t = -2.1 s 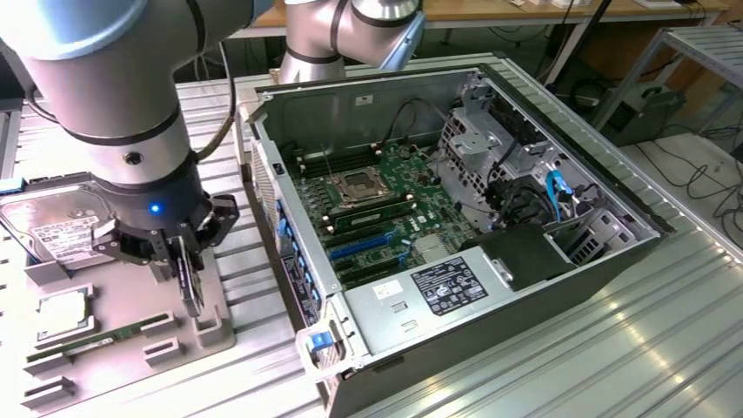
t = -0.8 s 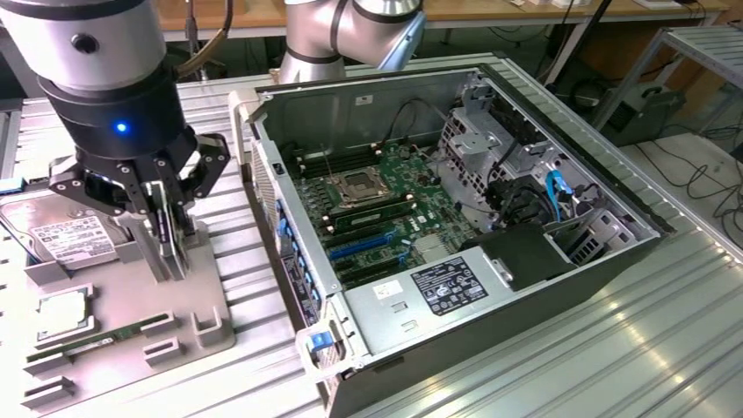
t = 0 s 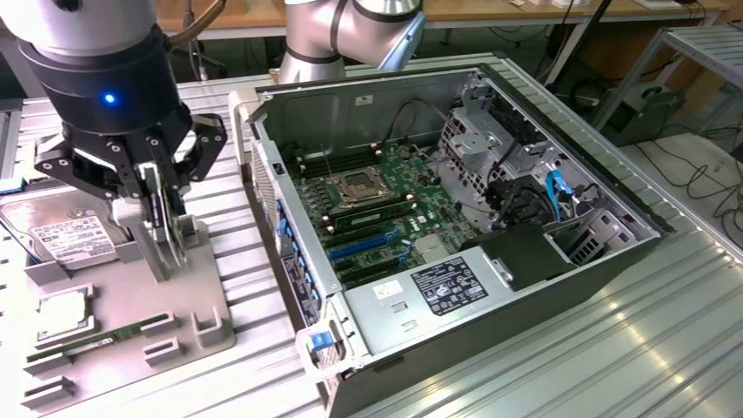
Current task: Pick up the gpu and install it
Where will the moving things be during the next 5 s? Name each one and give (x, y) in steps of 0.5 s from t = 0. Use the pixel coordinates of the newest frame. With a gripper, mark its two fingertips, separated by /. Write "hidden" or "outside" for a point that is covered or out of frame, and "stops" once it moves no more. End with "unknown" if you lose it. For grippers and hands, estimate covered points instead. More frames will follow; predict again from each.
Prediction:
graphics card with black fan: (160, 211) (157, 201) (153, 190) (150, 179) (146, 168) (142, 156) (137, 143) (134, 130) (132, 125) (132, 124) (138, 122)
gripper: (179, 212)/(159, 217) (176, 203)/(155, 208) (173, 195)/(152, 200) (169, 183)/(146, 187) (166, 174)/(143, 178) (162, 164)/(138, 168) (158, 151)/(133, 155) (154, 139)/(128, 144) (152, 132)/(125, 136) stops

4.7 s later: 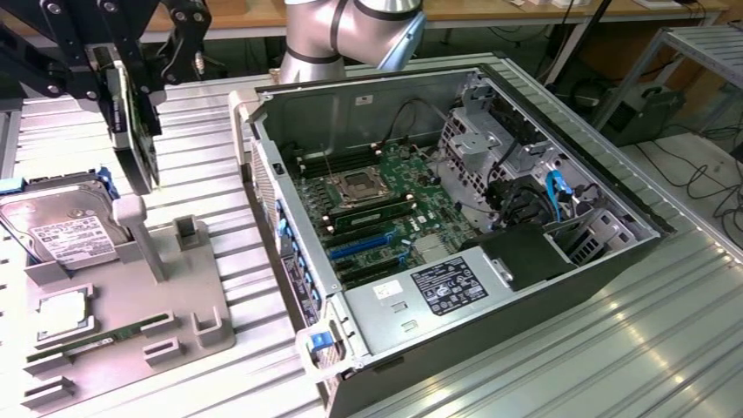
graphics card with black fan: (132, 123) (142, 121) (152, 120) (162, 118) (172, 116) (182, 115) (193, 113) (203, 112) (215, 110) (226, 109) (233, 108)
gripper: (153, 132)/(126, 136) (158, 131)/(132, 135) (169, 130)/(143, 133) (180, 128)/(155, 132) (188, 127)/(163, 131) (198, 125)/(174, 129) (207, 124)/(183, 128) (215, 123)/(192, 126) (228, 121)/(205, 124) (235, 120)/(213, 123) (243, 119)/(221, 122)

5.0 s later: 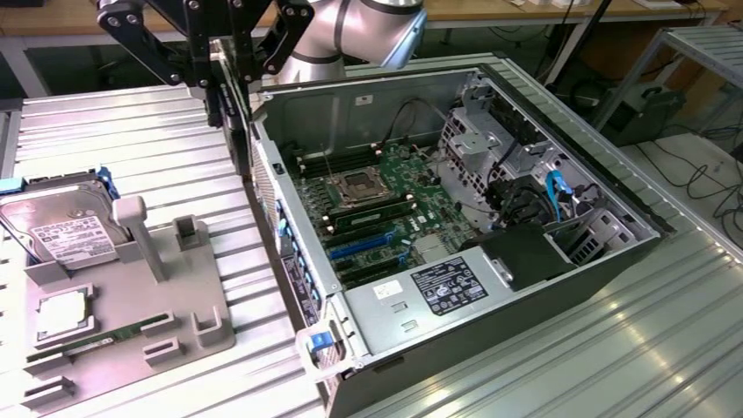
graphics card with black fan: (233, 108) (245, 107) (257, 105) (268, 103) (276, 102) (284, 101) (294, 100) (304, 99) (314, 98) (329, 95) (337, 94)
gripper: (243, 119)/(221, 122) (252, 117)/(230, 121) (261, 116)/(239, 119) (270, 115)/(249, 118) (279, 113)/(258, 117) (286, 112)/(266, 115) (297, 111)/(276, 114) (308, 109)/(289, 112) (317, 108)/(298, 111) (328, 107)/(310, 110) (336, 106)/(318, 109)

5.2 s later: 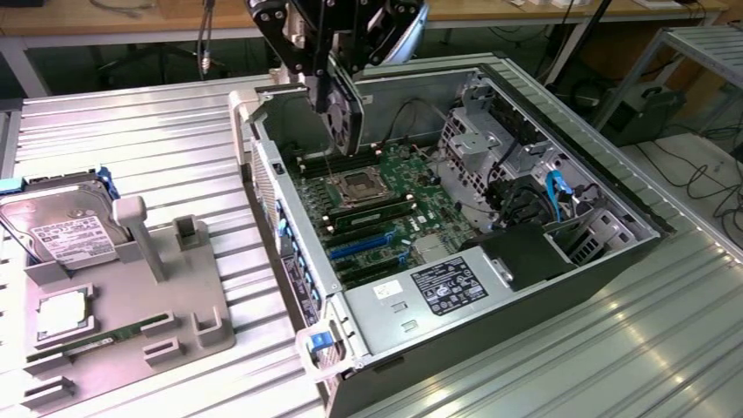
graphics card with black fan: (340, 94) (347, 93) (355, 91) (363, 91) (371, 90) (380, 89) (390, 87) (400, 86) (409, 85) (418, 83) (423, 82)
gripper: (339, 106)/(320, 109) (345, 105)/(327, 108) (351, 104)/(334, 107) (358, 103)/(340, 106) (367, 102)/(350, 104) (374, 101)/(357, 103) (385, 99)/(369, 102) (396, 98)/(380, 100) (406, 97)/(390, 99) (416, 96)/(400, 98) (421, 95)/(406, 97)

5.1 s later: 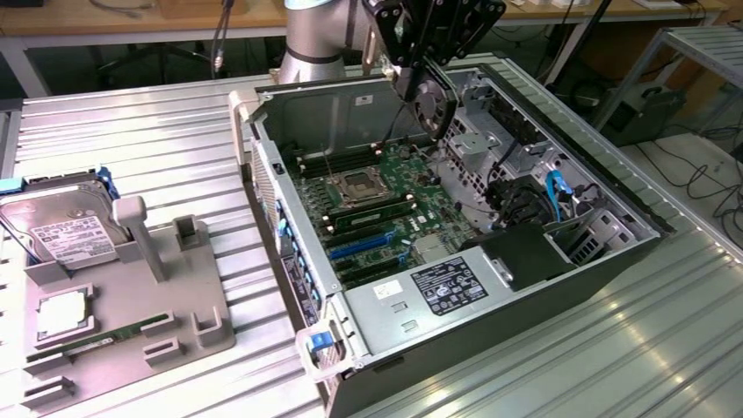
graphics card with black fan: (424, 82) (425, 82) (437, 80) (449, 78) stops
gripper: (421, 95)/(406, 97) (421, 95)/(406, 97) (432, 93)/(418, 96) (446, 91)/(432, 94) stops

